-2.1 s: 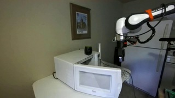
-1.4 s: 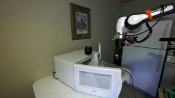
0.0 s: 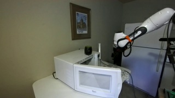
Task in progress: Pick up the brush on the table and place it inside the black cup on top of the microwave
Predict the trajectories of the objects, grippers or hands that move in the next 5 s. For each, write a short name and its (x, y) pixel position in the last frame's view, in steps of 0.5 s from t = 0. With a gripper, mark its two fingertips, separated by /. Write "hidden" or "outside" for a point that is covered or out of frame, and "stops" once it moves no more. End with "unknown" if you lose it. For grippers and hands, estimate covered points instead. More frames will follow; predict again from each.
green and white brush: hidden hidden hidden hidden hidden hidden hidden hidden (106, 63) (104, 55) (102, 48)
gripper: (116, 57)/(113, 59) (111, 64)/(109, 68) (109, 66)/(107, 69) (104, 69)/(104, 73) (101, 72)/(101, 76) (100, 74)/(101, 76) (99, 74)/(100, 75) (102, 72)/(102, 74) (104, 63)/(104, 64) (101, 48)/(100, 49) (100, 47)/(99, 48)

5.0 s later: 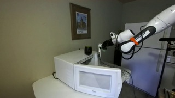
green and white brush: (102, 48) (99, 40) (97, 34) (95, 34) (91, 38) (89, 40) (88, 43) (87, 44) stops
gripper: (100, 47)/(99, 48) (97, 34)/(96, 35) (94, 32)/(93, 33) (93, 32)/(92, 33) (89, 36)/(88, 36) (88, 39)/(86, 40) (87, 42)/(86, 42) (86, 43)/(85, 43) (87, 43)/(84, 44) stops

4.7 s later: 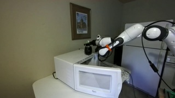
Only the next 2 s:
green and white brush: (88, 45) (88, 45) (88, 46) (88, 47) (88, 49)

